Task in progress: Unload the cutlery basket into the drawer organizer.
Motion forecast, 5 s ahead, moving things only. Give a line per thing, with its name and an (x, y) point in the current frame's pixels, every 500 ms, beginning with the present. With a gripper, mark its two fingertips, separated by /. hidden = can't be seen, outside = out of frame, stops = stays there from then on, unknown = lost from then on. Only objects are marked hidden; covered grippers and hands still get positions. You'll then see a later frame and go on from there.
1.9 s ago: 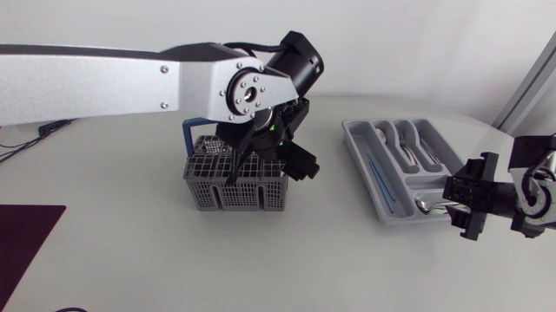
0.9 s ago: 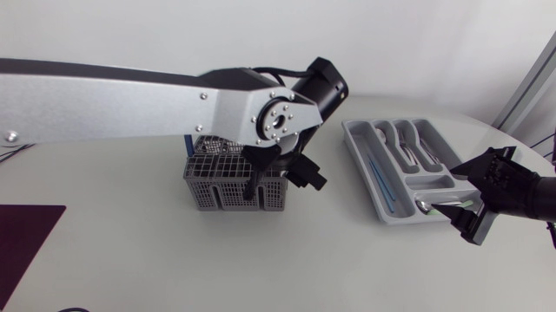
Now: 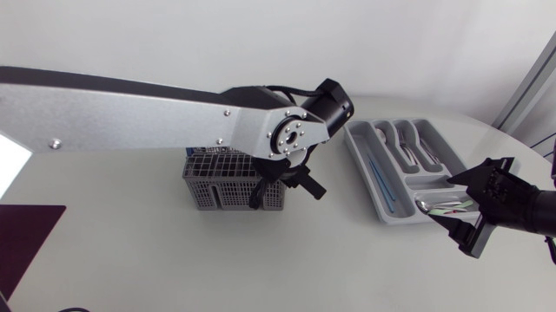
white plastic spoon: hidden hidden (278, 170) (278, 150) (276, 136) (292, 151) (312, 168) (319, 174) (325, 180) (330, 186) (334, 192)
robot's left gripper: (278, 172)/(283, 177) (279, 173)/(282, 175) (285, 156)/(287, 159) (283, 136)/(286, 138) (272, 119)/(276, 121) (284, 140)/(288, 141) (308, 154)/(311, 155) (316, 161)/(320, 162) (319, 165)/(323, 166) (319, 165)/(323, 166) (314, 166)/(324, 170)
robot's right gripper: (426, 219)/(446, 183) (425, 219)/(444, 183) (418, 221)/(438, 182) (380, 218)/(400, 178) (355, 200)/(372, 161) (338, 186)/(358, 148) (322, 191)/(342, 156) (318, 191)/(336, 160) (316, 180)/(327, 161) (316, 178)/(319, 172) (318, 181)/(319, 179)

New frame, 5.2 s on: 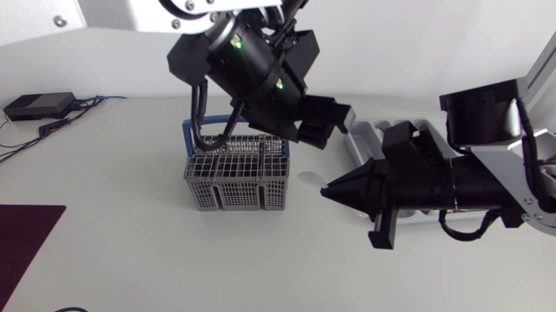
white plastic spoon: (335, 194) (359, 212) (430, 198) (459, 202) (451, 207) (445, 207) stops
robot's left gripper: (297, 147)/(328, 156) (272, 123)/(316, 133) (244, 135)/(284, 158) (232, 135)/(271, 159) (232, 135)/(272, 158) (228, 134)/(269, 158) (181, 130)/(223, 150) (137, 151)/(178, 165) (135, 154)/(170, 160) (157, 164)/(188, 171) (169, 164)/(200, 172)
robot's right gripper: (321, 193)/(321, 193) (346, 211)/(346, 211) (415, 201)/(415, 201) (449, 206)/(449, 206) (444, 205)/(444, 203) (443, 205)/(439, 184) (415, 201)/(415, 169) (349, 182)/(359, 148) (310, 175)/(328, 154) (293, 155)/(313, 138) (294, 161)/(315, 144)

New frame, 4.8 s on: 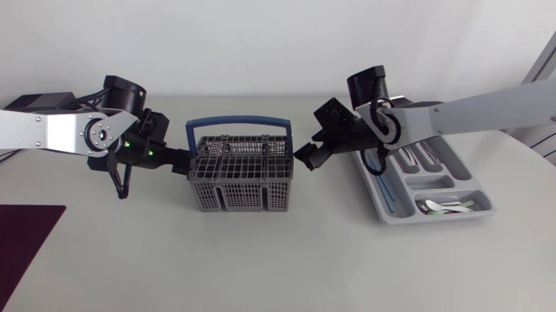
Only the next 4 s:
robot's left gripper: (166, 164)/(197, 171) (170, 163)/(201, 171) (169, 165)/(201, 173) (152, 163)/(184, 170) (122, 153)/(159, 160) (103, 154)/(145, 162) (88, 166)/(133, 175) (79, 179)/(126, 187) (76, 191)/(123, 195)
robot's right gripper: (292, 157)/(312, 140) (297, 164)/(318, 146) (300, 163)/(322, 145) (320, 172)/(344, 152) (366, 146)/(400, 125) (422, 139)/(472, 118) (459, 154)/(523, 134) (455, 176)/(517, 162) (441, 189)/(494, 184)

